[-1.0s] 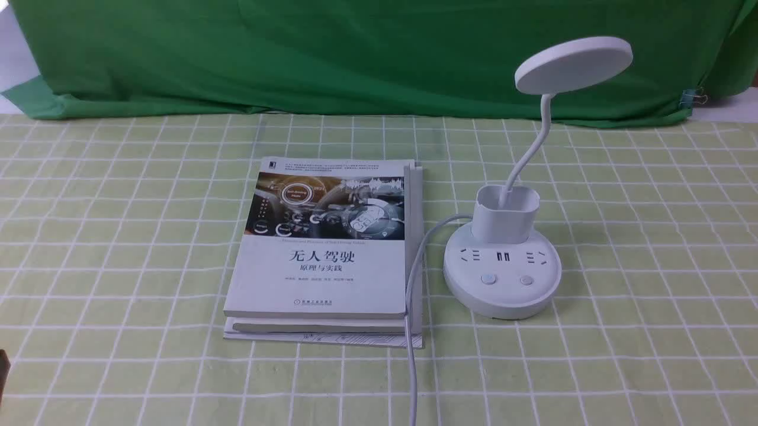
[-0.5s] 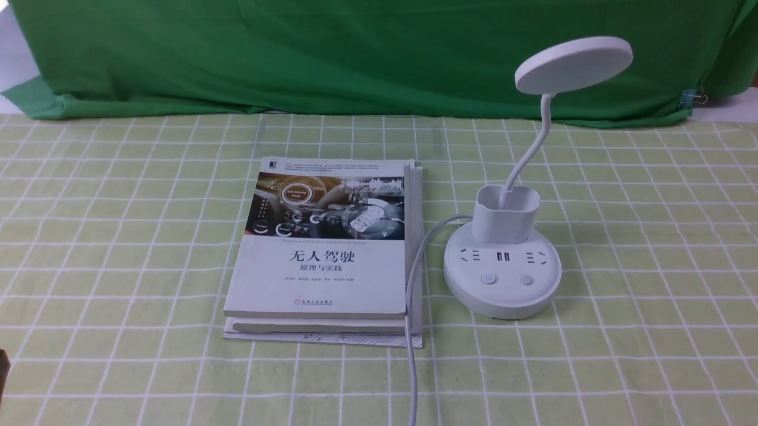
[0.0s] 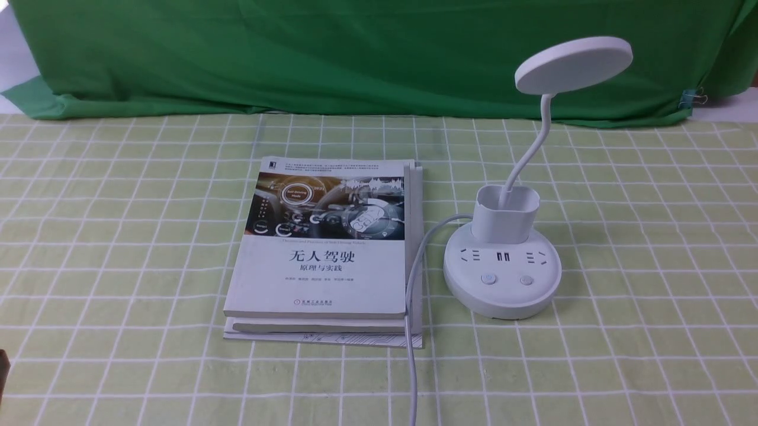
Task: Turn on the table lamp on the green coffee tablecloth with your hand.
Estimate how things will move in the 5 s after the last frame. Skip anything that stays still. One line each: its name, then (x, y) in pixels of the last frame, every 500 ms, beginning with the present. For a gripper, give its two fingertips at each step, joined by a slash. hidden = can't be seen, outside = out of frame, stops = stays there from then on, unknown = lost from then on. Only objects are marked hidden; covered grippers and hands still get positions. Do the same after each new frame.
robot's right gripper: outside outside outside outside (688, 325)/(691, 324) (543, 278)/(546, 277) (526, 268)/(528, 267) (524, 270)/(526, 269) (528, 259)/(530, 258) (526, 277)/(529, 276) (532, 262)/(534, 261)

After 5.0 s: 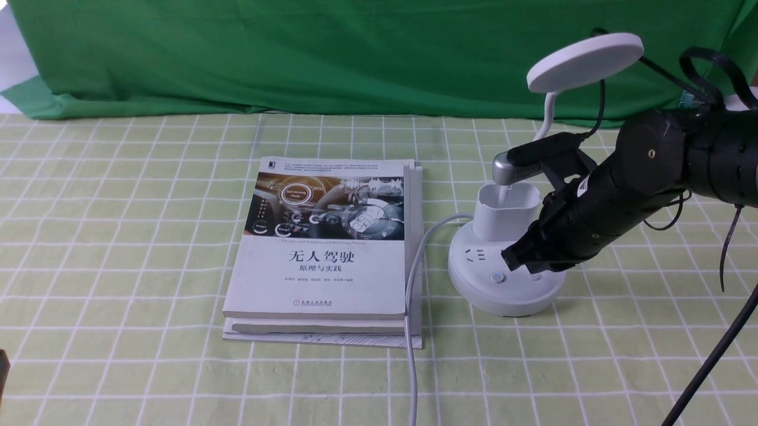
robot's right gripper: (532, 262)/(534, 261) (537, 265)/(539, 264) (533, 271)/(536, 270) (541, 274)/(543, 272) (623, 321)/(626, 320) (704, 311)/(711, 309) outside outside stops

